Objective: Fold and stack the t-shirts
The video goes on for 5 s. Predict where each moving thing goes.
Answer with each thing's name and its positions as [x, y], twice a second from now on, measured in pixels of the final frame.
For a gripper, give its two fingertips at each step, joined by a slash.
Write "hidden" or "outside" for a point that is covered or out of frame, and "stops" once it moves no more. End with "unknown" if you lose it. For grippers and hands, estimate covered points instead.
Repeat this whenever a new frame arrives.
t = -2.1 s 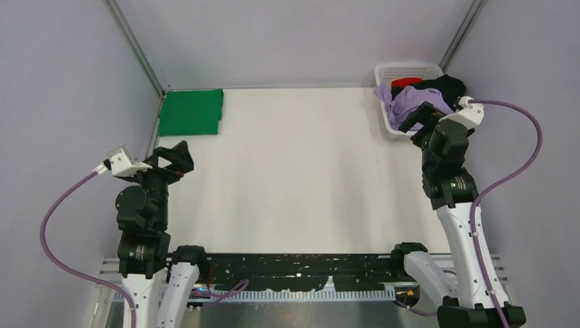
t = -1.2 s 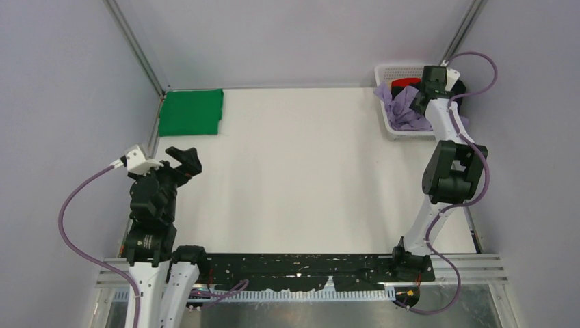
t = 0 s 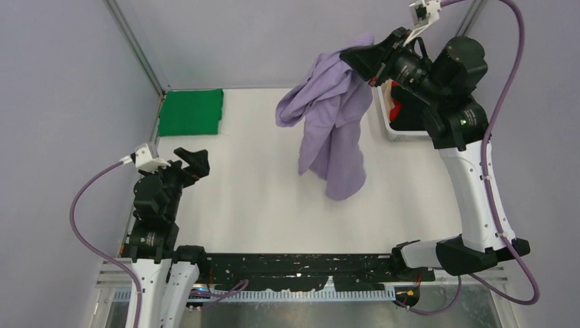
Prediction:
purple t-shirt: [330, 116] [312, 173] [320, 187] [320, 188] [320, 188] [319, 188] [319, 188] [320, 188] [319, 189] [311, 183] [288, 162]
robot's left gripper: [181, 160]/[205, 149] [202, 167]/[223, 156] [266, 194]/[286, 194] [297, 192]/[311, 195] [301, 201]/[308, 202] [308, 195]/[308, 195] [302, 199]/[302, 199] [302, 201]/[302, 201] [299, 202]/[299, 202] [271, 169]/[271, 169] [198, 128]/[199, 128]
robot's right gripper: [343, 54]/[344, 53] [346, 146]/[355, 147] [376, 166]/[404, 174] [379, 167]/[403, 179] [355, 150]/[377, 157] [315, 159]/[337, 159] [309, 163]/[331, 169] [302, 171]/[324, 176] [311, 166]/[319, 169] [347, 139]/[348, 139] [408, 107]/[409, 108]

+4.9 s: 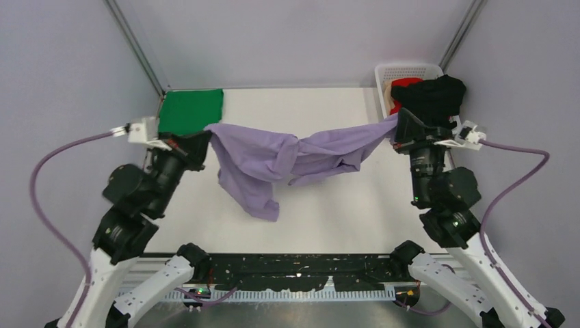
purple t-shirt: [288, 159] [291, 184] [297, 181] [292, 188] [294, 185] stops
robot's left gripper: [209, 129]/[210, 129] [117, 148]/[117, 148] [169, 107]/[169, 106] [222, 134]/[222, 134] [213, 124]/[234, 112] [231, 179]/[254, 170] [252, 191]/[266, 186] [259, 187]/[266, 185] [262, 185]/[263, 185] [264, 171]/[264, 171] [265, 107]/[265, 106]
robot's right gripper: [401, 109]/[402, 109] [485, 119]/[486, 119] [429, 91]/[430, 92] [365, 125]/[366, 125] [349, 104]/[371, 110] [343, 143]/[368, 148] [340, 184]/[363, 189] [341, 184]/[364, 190] [342, 184]/[365, 190] [343, 184]/[367, 189] [346, 183]/[371, 188]

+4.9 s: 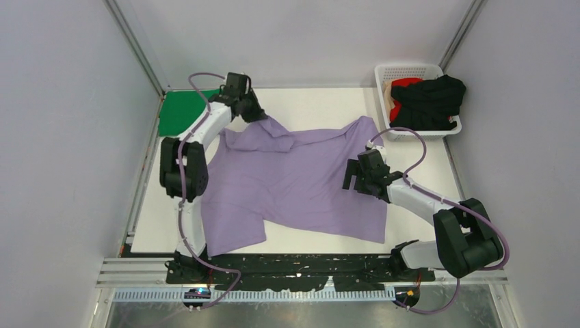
purple t-shirt: [294, 183] [290, 174] [290, 174] [290, 176] [291, 178] [291, 179] [291, 179] [292, 177] [293, 172] stops
robot's left gripper: [265, 116]/[266, 116] [245, 80]/[258, 65] [251, 115]/[268, 104] [241, 192]/[261, 182] [241, 204]/[262, 195] [237, 190]/[259, 181] [243, 159]/[262, 147] [246, 143]/[261, 127] [249, 133]/[262, 116] [241, 121]/[259, 107] [228, 210]/[252, 204]
robot's right gripper: [346, 184]/[370, 188] [349, 179]/[373, 183] [349, 162]/[373, 167] [345, 171]/[369, 176] [347, 168]/[371, 173] [343, 127]/[367, 132] [338, 132]/[359, 138] [337, 116]/[357, 125] [336, 105]/[355, 114] [335, 103]/[356, 110] [349, 144]/[372, 152]

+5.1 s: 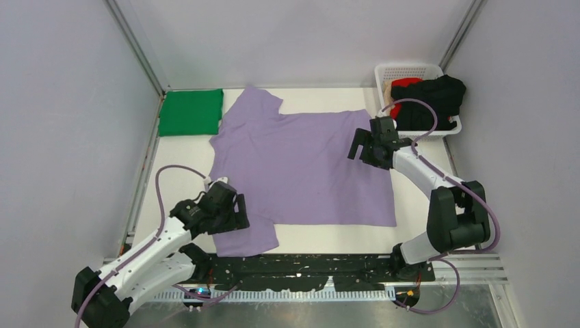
purple t-shirt: [294, 170] [294, 170] [294, 170] [294, 170] [294, 170] [294, 170] [295, 169] [295, 165] [294, 156] [297, 151] [297, 148]
robot's left gripper: [225, 227]/[248, 223] [223, 251]/[239, 247] [230, 250]/[231, 250] [237, 243]/[238, 243] [239, 247]/[240, 247] [239, 250]/[240, 250] [252, 236]/[252, 236] [254, 206]/[254, 206] [244, 177]/[245, 177] [239, 152]/[239, 152] [238, 139]/[238, 139]
robot's right gripper: [350, 156]/[373, 163] [358, 156]/[382, 165] [362, 161]/[386, 170] [376, 185]/[399, 199] [379, 216]/[395, 231] [383, 215]/[388, 219] [385, 203]/[386, 203] [381, 189]/[382, 190] [384, 179]/[385, 179] [385, 168]/[387, 169] [382, 158]/[384, 158]

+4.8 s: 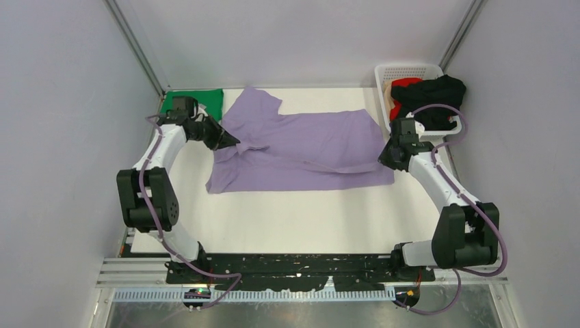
purple t-shirt: [297, 149] [296, 148] [296, 148] [296, 148] [300, 175] [301, 188] stops
robot's left gripper: [238, 142]/[238, 142] [225, 128]/[236, 109] [239, 155]/[259, 141] [242, 174]/[261, 161] [245, 208]/[265, 196] [236, 209]/[260, 201] [237, 192]/[260, 193] [232, 186]/[255, 190] [190, 153]/[215, 151] [244, 193]/[269, 191] [232, 182]/[257, 181]
robot's right gripper: [383, 162]/[384, 162] [374, 142]/[385, 149] [358, 155]/[382, 165] [343, 166]/[365, 173] [352, 196]/[376, 203] [355, 195]/[379, 203] [352, 189]/[376, 195] [353, 188]/[377, 194] [358, 185]/[382, 192] stops

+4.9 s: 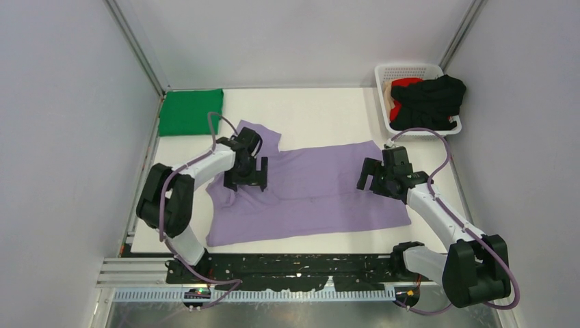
robot's left gripper: [236, 189]/[261, 188] [223, 153]/[248, 149] [241, 131]/[264, 125] [243, 187]/[267, 185] [228, 177]/[252, 173] [231, 151]/[255, 146] [240, 97]/[261, 91] [238, 112]/[253, 98] [243, 119]/[258, 103] [246, 123]/[260, 112] [251, 124]/[260, 119]
robot's right gripper: [358, 185]/[383, 192] [361, 183]/[386, 190] [359, 173]/[383, 180] [358, 177]/[382, 184] [361, 176]/[385, 184] [363, 176]/[387, 184] [365, 174]/[389, 183] stops

